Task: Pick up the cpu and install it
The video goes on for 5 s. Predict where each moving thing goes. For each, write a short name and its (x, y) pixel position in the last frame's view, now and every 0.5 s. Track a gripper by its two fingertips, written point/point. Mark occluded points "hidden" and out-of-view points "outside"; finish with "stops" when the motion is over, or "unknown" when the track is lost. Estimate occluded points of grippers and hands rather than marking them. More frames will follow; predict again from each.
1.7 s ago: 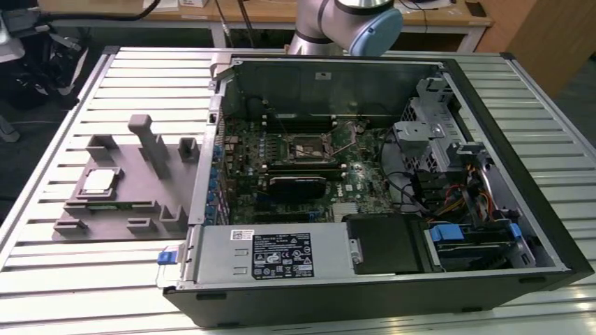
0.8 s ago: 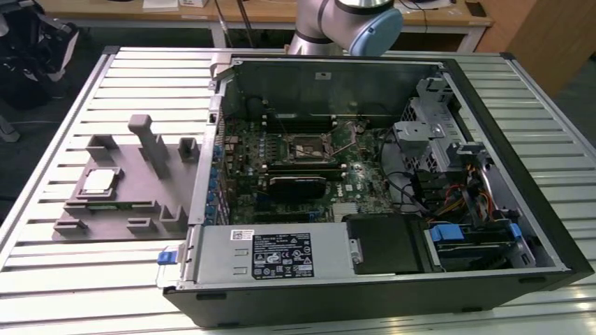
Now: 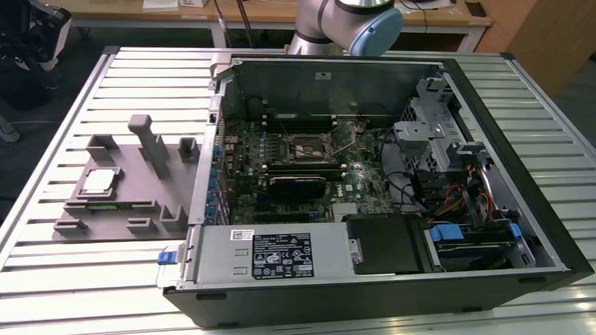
gripper: (56, 82)/(56, 82) (50, 73)/(50, 73) (47, 70)/(46, 70) (51, 77)/(50, 77) (55, 83)/(54, 83) (59, 90)/(58, 90) (61, 93)/(60, 93) stops

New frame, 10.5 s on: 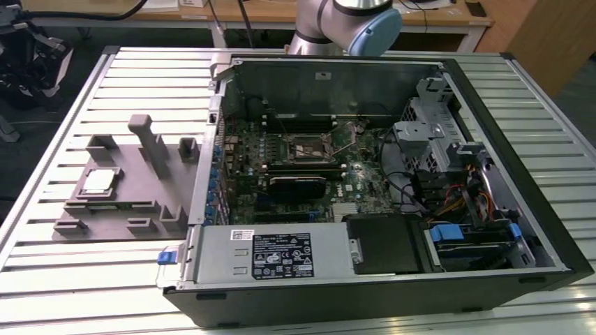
gripper: (58, 107)/(58, 107) (59, 110)/(59, 110) (61, 113)/(61, 113) (63, 117)/(63, 117) (66, 122)/(65, 122) (67, 126)/(67, 126) (69, 129)/(69, 129) (71, 133)/(70, 133) (72, 136)/(72, 136) (74, 140)/(74, 140) (76, 143)/(76, 143)

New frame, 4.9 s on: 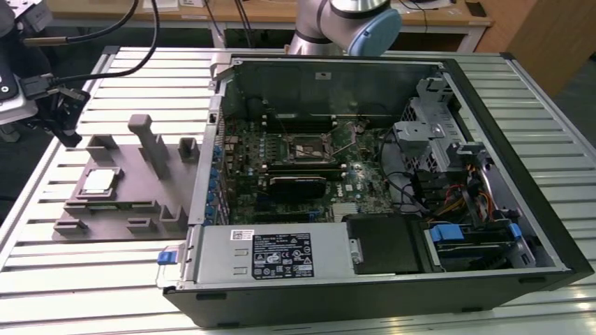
gripper: (76, 142)/(75, 142) (78, 146)/(77, 146) (80, 149)/(79, 149) (82, 151)/(81, 151) (83, 154)/(83, 154) (85, 156)/(84, 156) (85, 158)/(85, 158) (86, 160)/(86, 160) (88, 163)/(88, 163) (90, 165)/(90, 165) (92, 168)/(92, 168)

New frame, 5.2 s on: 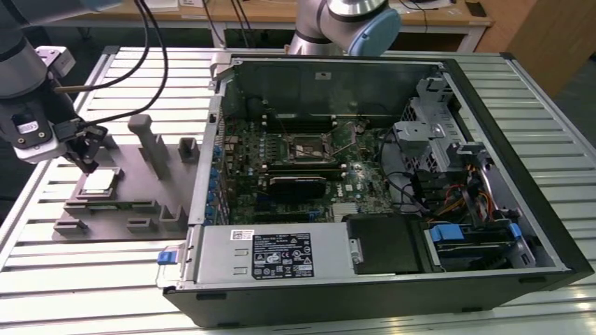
gripper: (93, 169)/(92, 168) (95, 171)/(94, 171) (97, 173)/(96, 173) (97, 172)/(97, 172) (97, 173)/(97, 173) (98, 174)/(97, 174) (99, 176)/(98, 176) (99, 176)/(98, 176) (104, 176)/(93, 176) (109, 176)/(88, 175) (112, 175)/(84, 174)

